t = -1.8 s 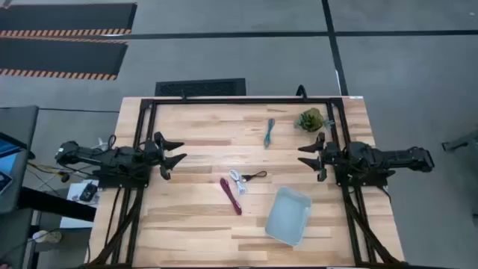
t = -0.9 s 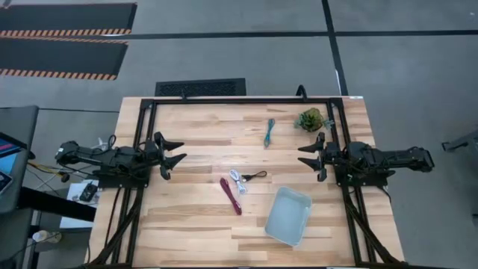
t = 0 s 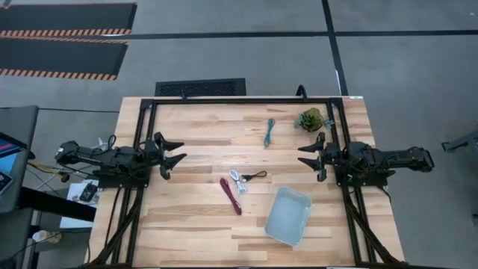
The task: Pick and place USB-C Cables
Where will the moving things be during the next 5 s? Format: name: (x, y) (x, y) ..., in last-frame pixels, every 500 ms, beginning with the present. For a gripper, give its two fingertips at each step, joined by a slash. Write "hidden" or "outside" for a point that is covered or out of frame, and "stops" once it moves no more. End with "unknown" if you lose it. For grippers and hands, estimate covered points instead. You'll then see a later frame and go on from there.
robot's left gripper: (184, 145)/(187, 154) (185, 146)/(186, 153) (184, 144)/(185, 150) (181, 138)/(182, 142) (182, 135)/(181, 141) (215, 131)/(220, 139) (236, 122)/(242, 128) (232, 119)/(237, 125) (250, 119)/(257, 125) (240, 138)/(245, 146) (211, 123)/(219, 130)
robot's right gripper: (297, 159)/(297, 149) (301, 153)/(300, 145) (304, 150)/(302, 143) (303, 145)/(302, 139) (296, 168)/(298, 161) (287, 161)/(291, 153) (283, 134)/(291, 131) (272, 133)/(280, 130) (298, 138)/(307, 136) (280, 134)/(288, 132) (270, 133)/(278, 132)

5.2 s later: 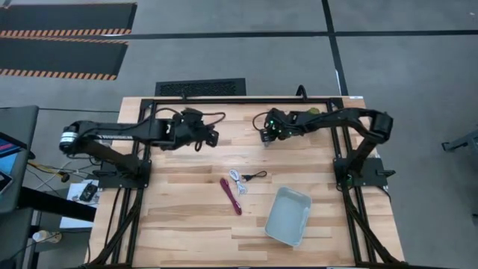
teal coiled cable: (269, 133) (267, 132) (267, 132) (268, 131) (279, 123) (296, 142) (305, 166) (301, 173) (290, 173) (281, 173) (280, 174)
robot's left gripper: (203, 121)/(213, 125) (200, 114)/(209, 118) (205, 120)/(215, 126) (210, 121)/(219, 126) (225, 123)/(232, 131) (238, 129)/(242, 139) (255, 146)/(257, 157) (279, 165)/(278, 177) (281, 165)/(280, 177) stops
robot's right gripper: (268, 137)/(275, 136) (262, 126)/(270, 125) (261, 133)/(269, 132) (265, 133)/(266, 133) (271, 122)/(271, 122) (301, 142)/(301, 142) (305, 170)/(305, 170) (298, 177)/(298, 177) (289, 175)/(289, 175) (279, 175)/(279, 175) (279, 176)/(279, 176)

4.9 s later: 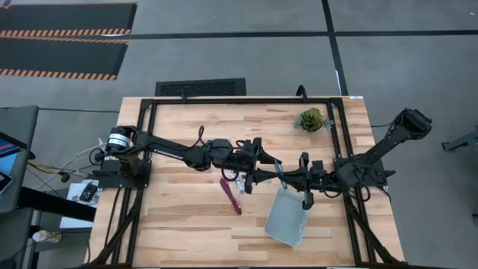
teal coiled cable: (280, 174) (281, 173) (280, 174) (273, 182) (283, 188) (284, 193) (287, 203) (286, 205) (281, 205) stops
robot's left gripper: (282, 163)/(280, 174) (281, 167)/(281, 168) (280, 167)/(280, 167) (276, 183)/(276, 183) (285, 184)/(285, 184) (281, 190)/(281, 190) (291, 199)/(291, 199) (291, 202)/(291, 202) (283, 201)/(283, 201) (283, 214)/(283, 214) (283, 210)/(283, 210)
robot's right gripper: (279, 176)/(279, 176) (279, 176)/(279, 175) (286, 184)/(285, 174) (306, 185)/(303, 176) (315, 169)/(312, 162) (312, 172)/(309, 164) (312, 171)/(309, 165) (311, 171)/(309, 164) (305, 175)/(304, 169) stops

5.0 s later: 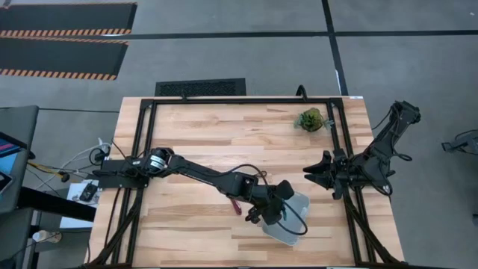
light blue plastic container: (286, 216) (288, 214) (282, 204) stops
robot's left gripper: (283, 210)/(283, 210) (279, 212)/(279, 212) (273, 208)/(273, 208) (277, 205)/(277, 205) (282, 204)/(275, 205) (272, 182)/(266, 190) (226, 182)/(221, 191) (230, 189)/(225, 197) (234, 186)/(229, 193) (220, 191)/(217, 199) (212, 193)/(209, 201)
robot's right gripper: (305, 176)/(304, 170) (305, 176)/(304, 170) (305, 176)/(304, 170) (305, 177)/(303, 170) (305, 177)/(303, 170) (305, 177)/(303, 171) (304, 177)/(303, 171) (304, 177)/(303, 171) (301, 172)/(301, 166) (272, 168)/(274, 160) (250, 175)/(252, 162)

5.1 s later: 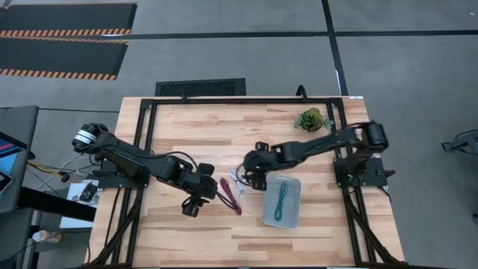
black coiled cable: (255, 176) (255, 176) (255, 176) (266, 163) (277, 151) (284, 143) (278, 150) (274, 155) stops
robot's left gripper: (212, 192)/(209, 200) (212, 191)/(209, 199) (213, 187)/(211, 195) (221, 182)/(220, 191) (236, 178)/(235, 188) (253, 166)/(254, 177) (259, 145)/(258, 158) (268, 142)/(266, 160) (268, 140)/(267, 157) (280, 147)/(277, 164) (280, 150)/(279, 160)
robot's right gripper: (249, 176)/(251, 163) (253, 180)/(254, 168) (255, 176)/(256, 171) (248, 166)/(248, 166) (263, 134)/(263, 134) (279, 146)/(279, 146) (274, 152)/(274, 152) (272, 156)/(272, 155) stops

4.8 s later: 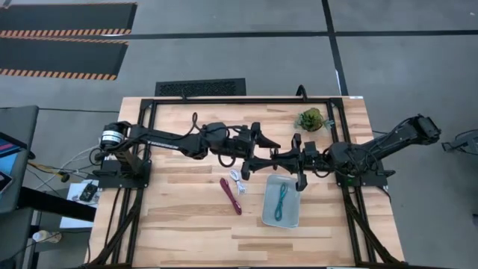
black coiled cable: (274, 158) (275, 158) (270, 155) (268, 164) (269, 179) hidden hidden (282, 186) (281, 189) (280, 193) (279, 195)
robot's left gripper: (281, 148)/(278, 163) (280, 154)/(279, 157) (280, 158)/(280, 161) (272, 168)/(272, 171) (272, 185)/(272, 188) (273, 199)/(272, 201) (275, 203)/(273, 204) (278, 201)/(277, 201) (287, 199)/(285, 199) (274, 206)/(271, 206) (273, 208)/(270, 207)
robot's right gripper: (272, 160)/(272, 159) (271, 161)/(271, 158) (278, 172)/(277, 161) (294, 177)/(292, 168) stops

